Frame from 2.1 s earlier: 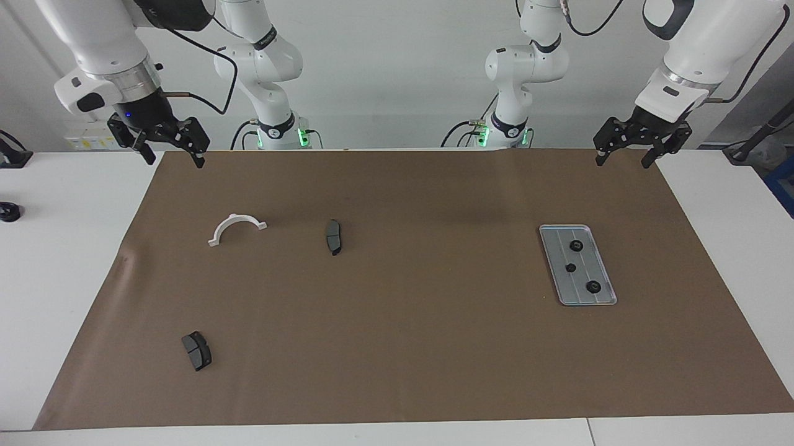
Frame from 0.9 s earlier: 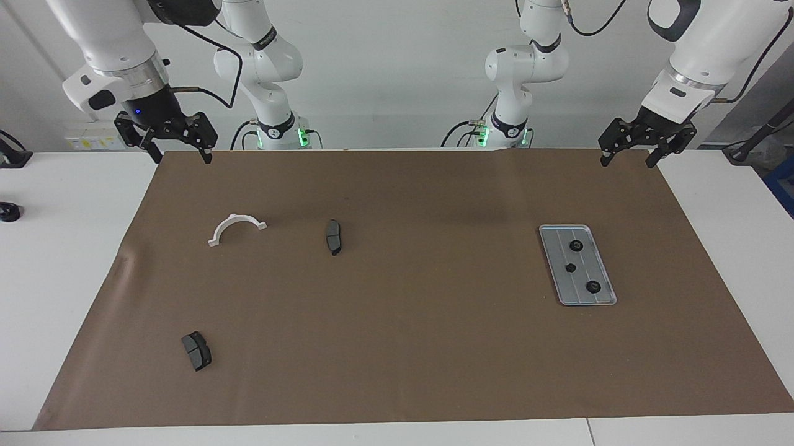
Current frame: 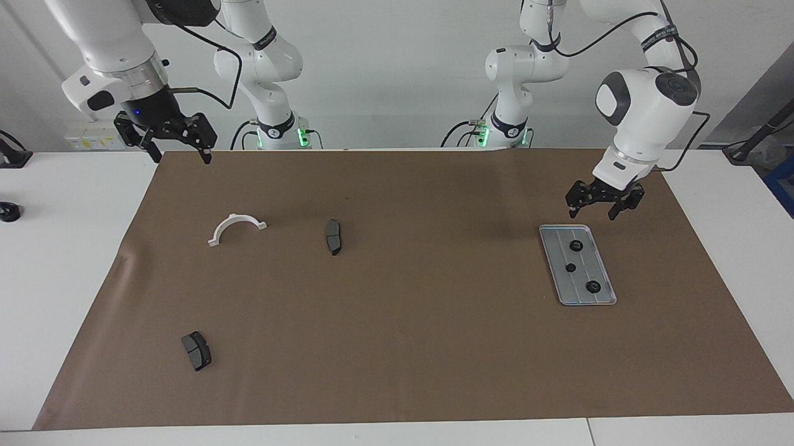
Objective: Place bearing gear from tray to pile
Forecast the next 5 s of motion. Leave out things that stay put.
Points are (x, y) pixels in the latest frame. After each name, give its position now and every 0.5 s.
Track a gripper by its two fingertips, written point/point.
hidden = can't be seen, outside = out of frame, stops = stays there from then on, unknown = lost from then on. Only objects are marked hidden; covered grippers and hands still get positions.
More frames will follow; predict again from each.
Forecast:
black bearing gear: (576, 245) (576, 245) (576, 245) (576, 246) (572, 251) (539, 261) (481, 279) (444, 296) (431, 306) stops
robot's left gripper: (575, 216)/(611, 217) (575, 235)/(609, 235) (569, 246)/(595, 247) (574, 251)/(592, 251) (576, 253)/(588, 253) (535, 263)/(549, 264) (464, 285)/(478, 286) (432, 301)/(446, 302) (419, 308)/(440, 310) (417, 302)/(453, 305) (481, 282)/(519, 282)
robot's right gripper: (160, 159)/(206, 160) (160, 159)/(206, 160) (160, 159)/(206, 160) (160, 159)/(206, 160) (160, 159)/(206, 160) (161, 159)/(207, 161) (161, 159)/(207, 161) (169, 177)/(214, 178) (204, 217)/(247, 215) (254, 247)/(295, 247) (326, 279)/(365, 276)

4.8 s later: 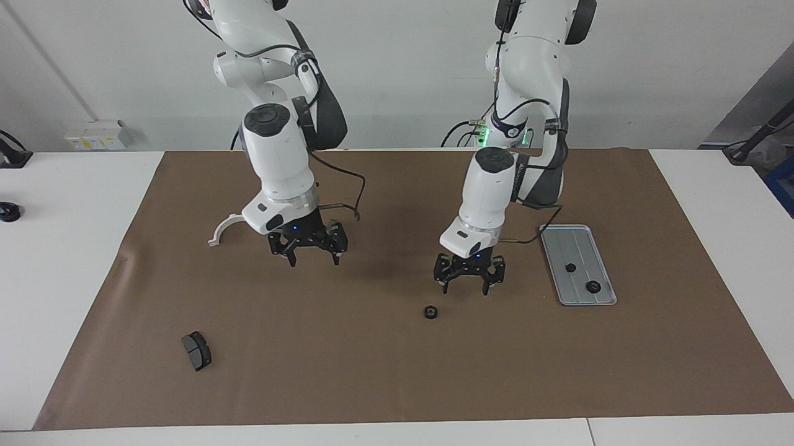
black bearing gear: (431, 312) (431, 312) (431, 312) (431, 312) (431, 312) (434, 309) (374, 300) (281, 285) (234, 281) stops
black bearing gear: (593, 286) (593, 286) (593, 286) (593, 286) (593, 286) (593, 287) (593, 285) (590, 284) (586, 284) (550, 293) (458, 293)
robot's left gripper: (446, 292)/(483, 293) (526, 279)/(563, 277) (576, 290)/(610, 284) (586, 300)/(616, 292) (585, 298)/(608, 292) (592, 296)/(607, 292) (595, 291)/(605, 288) (593, 290)/(604, 287) (590, 288)/(601, 285) (545, 299)/(558, 299) (448, 298)/(462, 300)
robot's right gripper: (295, 264)/(335, 263) (377, 299)/(415, 293) (417, 312)/(451, 298) (418, 316)/(448, 300) (421, 317)/(441, 307) (431, 313)/(441, 307) (374, 305)/(388, 300) (254, 286)/(269, 283) (221, 280)/(235, 277) (227, 289)/(241, 287) (203, 286)/(241, 279)

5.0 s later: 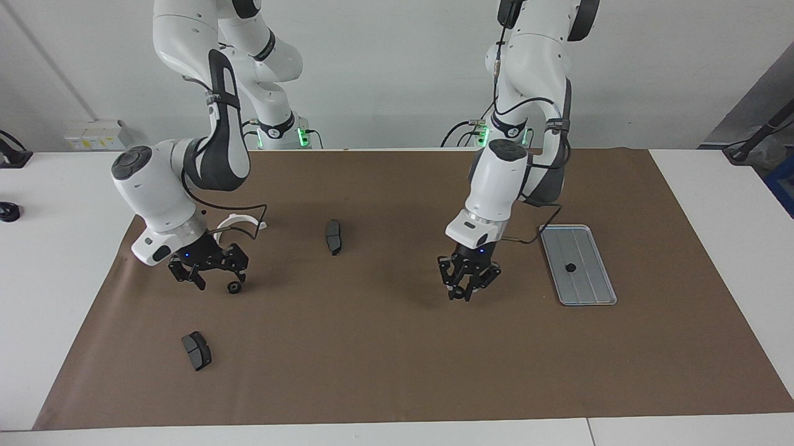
black bearing gear: (459, 292) (425, 311) (404, 324) (406, 326) (406, 326) (406, 326) (406, 326) (409, 326) (399, 319) (302, 279) (273, 263)
small black bearing gear: (571, 268) (571, 268) (571, 268) (571, 268) (571, 268) (571, 268) (571, 268) (571, 268) (571, 269) (564, 277) (485, 289)
robot's left gripper: (450, 298)/(464, 300) (405, 307)/(418, 308) (388, 306)/(421, 310) (410, 303)/(446, 305) (489, 277)/(525, 278) (554, 273)/(589, 270) (575, 272)/(600, 270) (569, 274)/(587, 272) (570, 273)/(581, 272) (566, 281)/(574, 280) (479, 293)/(488, 294)
robot's right gripper: (204, 287)/(241, 279) (202, 267)/(242, 261) (247, 265)/(289, 263) (295, 286)/(335, 286) (362, 322)/(400, 317) (389, 331)/(425, 319) (391, 328)/(422, 316) (403, 326)/(417, 320) (394, 321)/(407, 317) (287, 277)/(301, 275) (265, 261)/(277, 258)

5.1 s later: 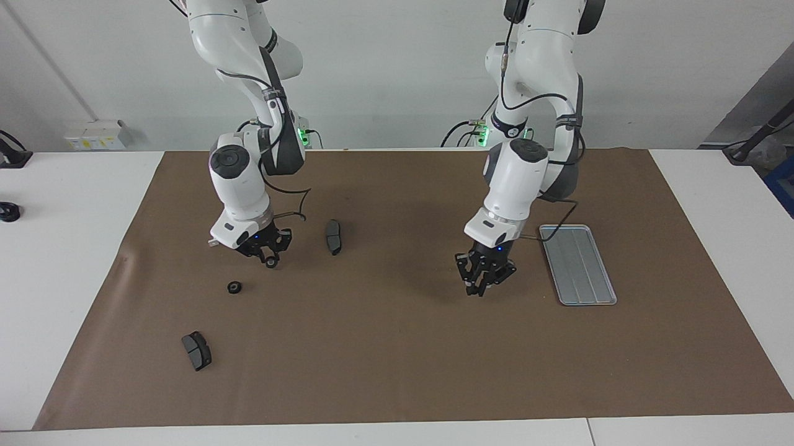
small black bearing gear: (475, 290) (422, 300) (412, 312) (409, 317) (409, 318) (409, 318) (409, 318) (409, 318) (410, 318) (394, 318) (318, 309)
robot's left gripper: (470, 294)/(479, 295) (415, 303)/(424, 304) (400, 307)/(410, 307) (393, 305)/(428, 306) (448, 285)/(484, 287) (512, 238)/(549, 242) (564, 212)/(603, 216) (598, 190)/(639, 192) (608, 188)/(650, 190) (602, 185)/(644, 188) (594, 181)/(636, 185)
robot's right gripper: (264, 261)/(276, 259) (243, 264)/(276, 260) (224, 265)/(265, 261) (256, 282)/(298, 279) (322, 303)/(362, 299) (380, 318)/(416, 308) (398, 321)/(421, 312) (403, 321)/(418, 315) (406, 321)/(416, 317) (395, 321)/(403, 318) (284, 305)/(295, 303)

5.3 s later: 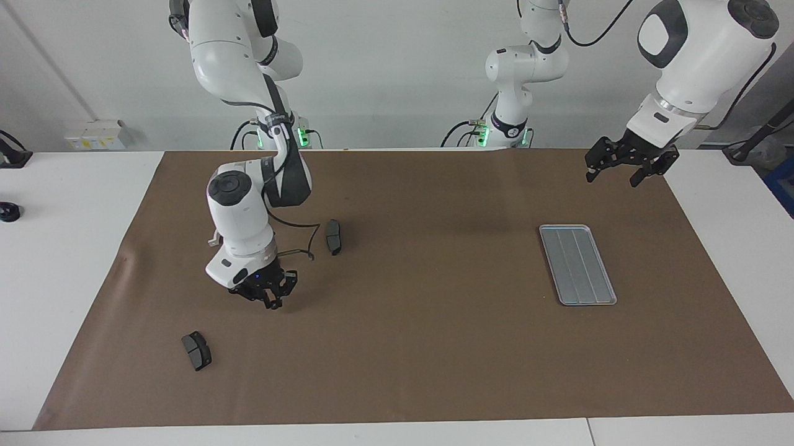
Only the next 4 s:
robot's right gripper: (269, 306)/(279, 304) (264, 304)/(278, 302) (235, 291)/(273, 288) (186, 237)/(228, 241) (143, 164)/(187, 172) (157, 171)/(199, 177) (154, 171)/(197, 176) (164, 167)/(207, 171) (165, 161)/(209, 165)

